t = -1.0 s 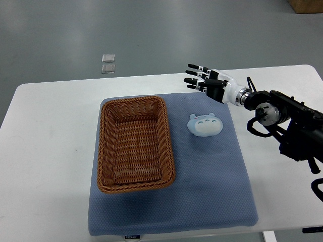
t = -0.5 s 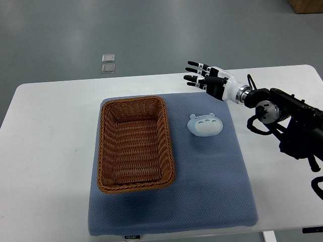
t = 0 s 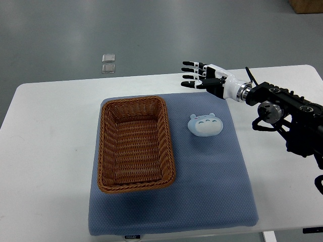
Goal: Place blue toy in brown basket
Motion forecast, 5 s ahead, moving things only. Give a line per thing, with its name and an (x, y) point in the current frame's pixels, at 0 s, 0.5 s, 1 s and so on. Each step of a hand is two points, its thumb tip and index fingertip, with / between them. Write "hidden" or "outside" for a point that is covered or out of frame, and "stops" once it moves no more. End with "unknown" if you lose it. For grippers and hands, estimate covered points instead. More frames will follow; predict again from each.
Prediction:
light blue plush toy: (205, 126) (205, 126) (205, 126) (205, 125) (205, 125) (202, 123) (176, 107) (115, 122) (117, 140) (137, 143) (147, 150)
black and white robot hand: (197, 87)/(183, 63) (203, 108)/(185, 82) (208, 129)/(186, 101) (210, 134)/(189, 105) (211, 135)/(194, 107) (207, 129)/(199, 110) (181, 110)/(177, 89) (122, 126)/(113, 101) (122, 143)/(106, 117) (140, 137)/(115, 103) (161, 105)/(152, 74)

